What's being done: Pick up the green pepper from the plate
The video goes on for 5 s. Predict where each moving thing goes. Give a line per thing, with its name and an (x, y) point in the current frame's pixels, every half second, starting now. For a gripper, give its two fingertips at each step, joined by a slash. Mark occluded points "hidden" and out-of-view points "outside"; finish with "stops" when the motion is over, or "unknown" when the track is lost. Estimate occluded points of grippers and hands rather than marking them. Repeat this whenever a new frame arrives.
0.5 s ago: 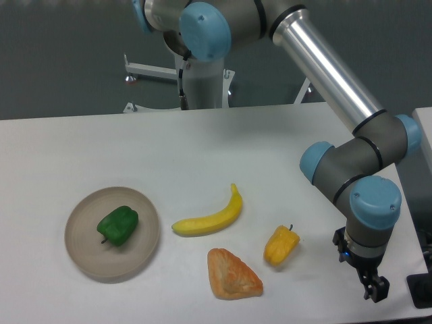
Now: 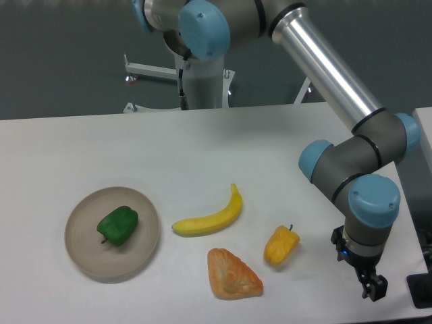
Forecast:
green pepper: (117, 225) (117, 225) (117, 225) (117, 225) (117, 225) (117, 225) (117, 225) (117, 225) (117, 225) (116, 226) (130, 228)
gripper: (369, 296)/(344, 261) (348, 283)/(324, 249) (279, 257)/(250, 228) (210, 232)/(178, 209) (175, 221)/(142, 204) (154, 218)/(121, 201) (140, 225)/(110, 206) (135, 224)/(106, 205) (135, 226)/(106, 207) (125, 224)/(114, 217) (131, 227)/(121, 220)

